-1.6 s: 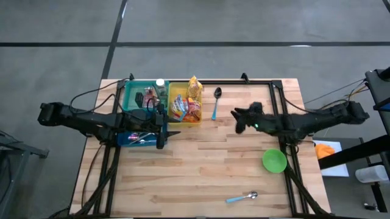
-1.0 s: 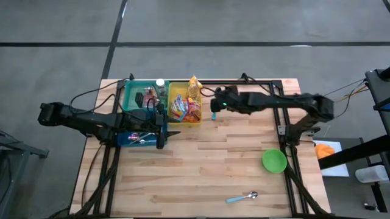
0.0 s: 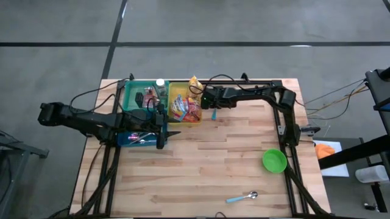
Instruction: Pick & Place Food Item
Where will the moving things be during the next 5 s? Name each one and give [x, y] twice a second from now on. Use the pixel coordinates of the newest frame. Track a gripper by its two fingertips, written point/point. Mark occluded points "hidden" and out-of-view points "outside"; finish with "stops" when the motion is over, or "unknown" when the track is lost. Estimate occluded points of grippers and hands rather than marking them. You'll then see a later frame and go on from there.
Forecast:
large spoon with teal handle: [216, 103] [216, 103] [216, 103] [217, 103] [218, 103] [218, 103] [218, 102] [215, 107] [206, 120] [196, 138] [192, 149]
robot's right gripper: [214, 104]/[218, 104] [215, 101]/[219, 101] [214, 102]/[219, 102] [216, 102]/[217, 102] [217, 102]/[217, 102] [216, 102]/[217, 102] [216, 101]/[217, 101] [213, 102]/[214, 102] [205, 115]/[205, 115] [193, 138]/[193, 137] [189, 148]/[189, 148]

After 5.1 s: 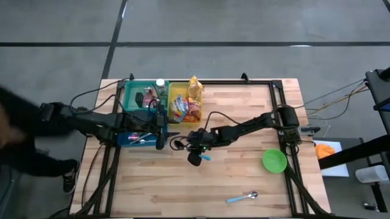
robot's right gripper: [188, 150]/[188, 150] [189, 153]/[189, 152] [189, 153]/[189, 152] [189, 154]/[190, 151] [188, 154]/[190, 150] [188, 151]/[189, 146] [206, 141]/[206, 136] [229, 134]/[229, 129] stops

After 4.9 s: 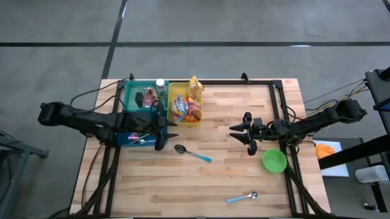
large spoon with teal handle: [193, 153] [193, 153] [193, 153] [193, 153] [193, 153] [193, 152] [190, 145] [173, 132] [154, 127] [151, 128] [148, 130]
robot's left gripper: [178, 125]/[178, 135] [185, 135]/[185, 144] [190, 148]/[189, 156] [189, 150]/[188, 158] [189, 150]/[188, 155] [189, 152]/[189, 152] [189, 148]/[189, 148] [171, 132]/[171, 132] [145, 128]/[146, 128] [142, 130]/[142, 130] [142, 131]/[144, 133]

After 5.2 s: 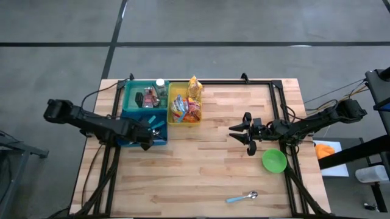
robot's left gripper: [142, 130]/[145, 134] [142, 129]/[147, 134] [155, 124]/[159, 130] [181, 126]/[182, 134] [181, 131]/[181, 139] stops
robot's right gripper: [229, 134]/[229, 129] [229, 134]/[229, 129] [229, 134]/[229, 129] [229, 134]/[229, 129] [229, 134]/[229, 129] [229, 134]/[229, 129] [229, 134]/[229, 129] [229, 134]/[229, 129] [228, 134]/[228, 129] [224, 149]/[223, 145] [229, 173]/[229, 167]

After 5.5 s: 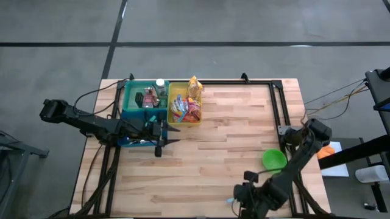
small spoon with light blue handle: [243, 197] [243, 197] [243, 197] [242, 197] [242, 196] [239, 194] [228, 185] [213, 172] [204, 163] stops
robot's right gripper: [239, 198]/[239, 192] [242, 199]/[243, 194] [244, 202]/[244, 197] [243, 201]/[243, 195] [242, 199]/[243, 194] [241, 195]/[241, 194] [229, 186]/[229, 186] [212, 172]/[212, 172] [203, 163]/[203, 163] [203, 165]/[203, 164] [209, 162]/[209, 161]

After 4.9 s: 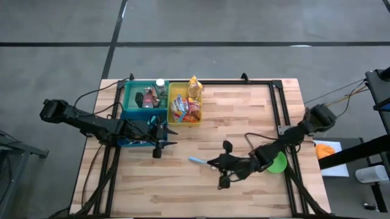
robot's left gripper: [178, 135]/[177, 143] [178, 135]/[177, 143] [177, 135]/[176, 143] [177, 136]/[176, 144] [177, 136]/[176, 144] [177, 136]/[176, 144] [180, 138]/[179, 146] [194, 146]/[193, 154] [204, 153]/[203, 161] [205, 158]/[203, 166] [204, 160]/[203, 167]
robot's right gripper: [207, 162]/[207, 162] [224, 155]/[224, 155] [240, 144]/[240, 144] [245, 141]/[245, 140] stops

